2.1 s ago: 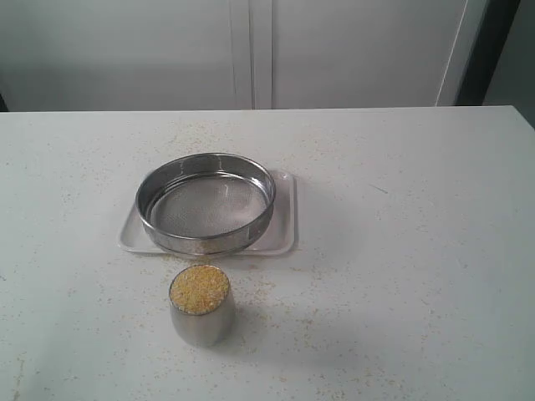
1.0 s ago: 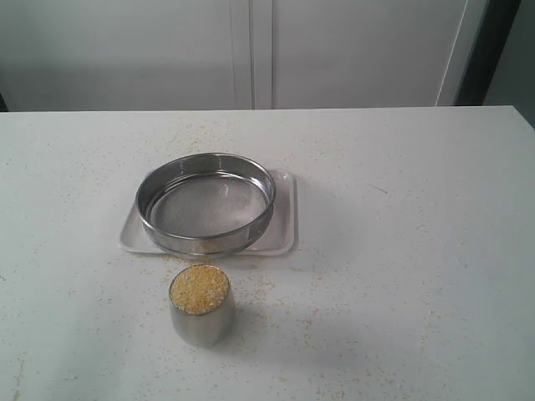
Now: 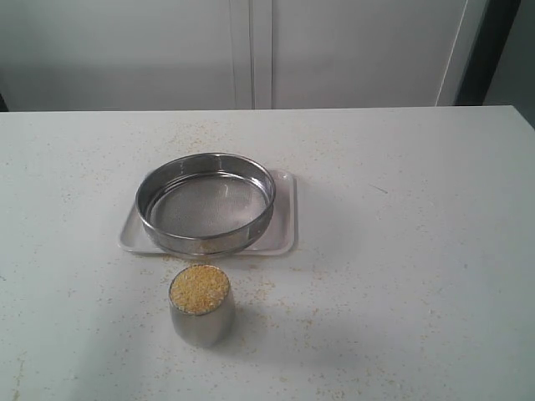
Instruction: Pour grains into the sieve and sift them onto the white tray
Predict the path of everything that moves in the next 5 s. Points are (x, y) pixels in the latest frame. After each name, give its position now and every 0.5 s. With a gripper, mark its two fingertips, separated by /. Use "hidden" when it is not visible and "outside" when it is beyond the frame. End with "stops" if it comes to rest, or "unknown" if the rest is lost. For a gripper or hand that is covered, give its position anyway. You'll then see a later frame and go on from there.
robot's left gripper: outside (18, 98)/(22, 99) (78, 125)/(81, 126) (121, 146)/(133, 158) (167, 150)/(211, 197) (205, 205)/(245, 253) (211, 236)/(247, 291) (213, 248)/(246, 305) (211, 256)/(245, 311) (209, 264)/(244, 318) (216, 277)/(253, 330)

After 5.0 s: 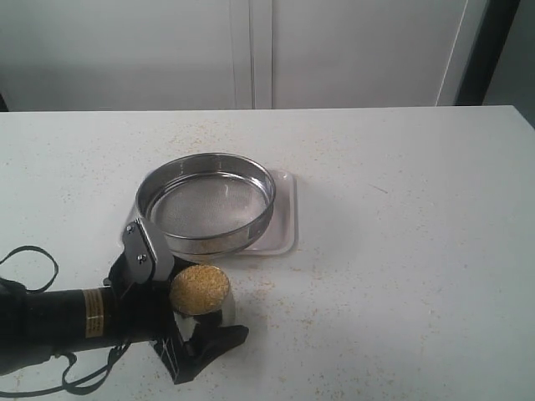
stainless steel cup: (202, 306) (208, 302) (211, 295) (212, 285) (211, 246) (211, 183) (206, 139) (192, 131) (184, 139) (176, 147) (170, 150)
robot's left gripper: (216, 276)/(253, 330) (218, 277)/(256, 327) (221, 281)/(252, 321) (220, 276)/(251, 316) (218, 241)/(253, 275) (217, 180)/(258, 203) (198, 136)/(244, 157) (178, 126)/(222, 149) (177, 134)/(217, 162) (166, 140)/(204, 173) (158, 142)/(195, 176)

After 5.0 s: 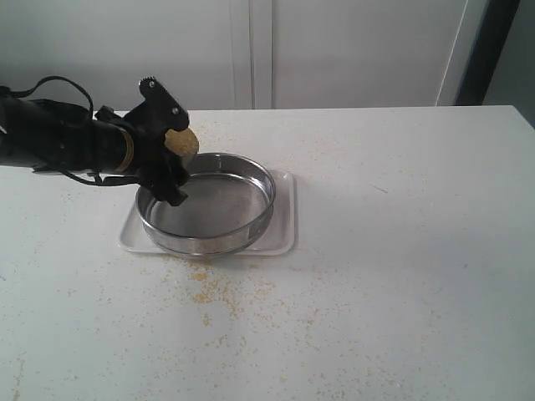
stainless steel cup: (170, 150) (171, 148) (172, 146) (172, 145) (173, 144) (172, 143) (172, 142) (172, 141) stops
robot's left gripper: (158, 142)/(195, 176) (159, 127)/(196, 161) (164, 132)/(199, 167) (164, 128)/(196, 166) (168, 124)/(194, 167) (169, 122)/(192, 167) (169, 120)/(187, 167) (171, 119)/(187, 167) (174, 115)/(187, 165) (168, 111)/(181, 161) (174, 112)/(182, 162)

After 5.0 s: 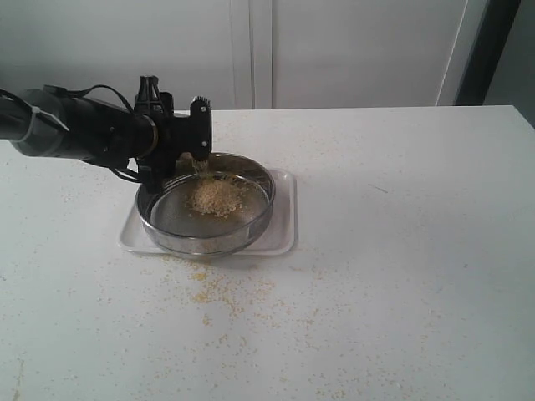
stainless steel cup: (173, 137) (187, 145) (187, 144) (187, 143) (187, 143) (185, 142) (182, 141) (182, 141) (182, 142) (182, 144) (179, 136)
robot's left gripper: (174, 112)/(182, 162) (187, 117)/(190, 168) (184, 116)/(186, 166) (186, 115)/(186, 165) (189, 114)/(186, 164) (185, 111)/(177, 161) (189, 111)/(175, 160) (193, 109)/(173, 156) (193, 107)/(168, 153) (203, 109)/(169, 150) (196, 100)/(162, 143)

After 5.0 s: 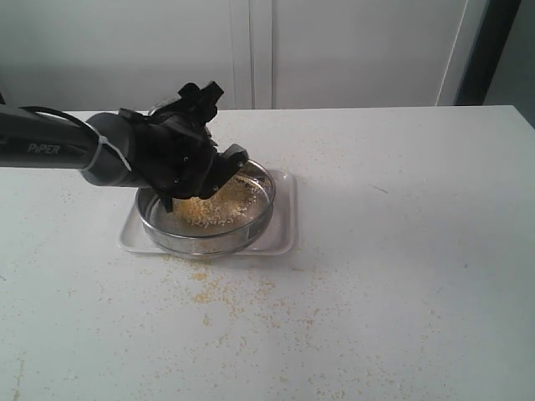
stainless steel cup: (179, 136) (170, 149) (163, 123) (158, 108) (161, 138) (222, 151) (296, 164) (350, 190) (350, 210) (347, 225) (346, 235)
robot's left gripper: (196, 100)/(162, 143) (188, 118)/(158, 165) (169, 110)/(156, 164) (137, 75)/(161, 133) (176, 111)/(197, 182) (221, 128)/(239, 203) (297, 152)/(341, 197) (341, 185)/(391, 217) (343, 206)/(390, 237) (342, 220)/(388, 248) (341, 230)/(386, 259)

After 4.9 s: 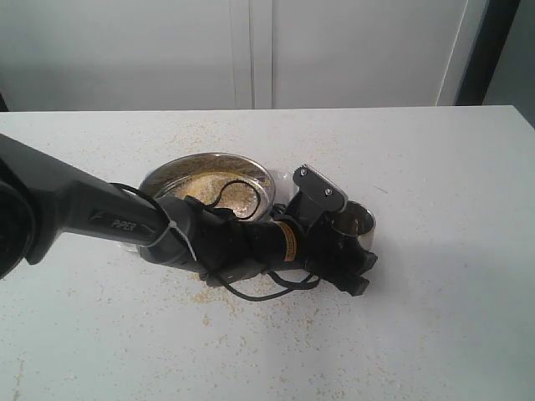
robot's left gripper: (341, 229)/(386, 258) (340, 228)/(390, 260) (335, 223)/(392, 258) (317, 169)/(379, 202) (260, 164)/(262, 165) (76, 165)/(80, 166) outside outside stops

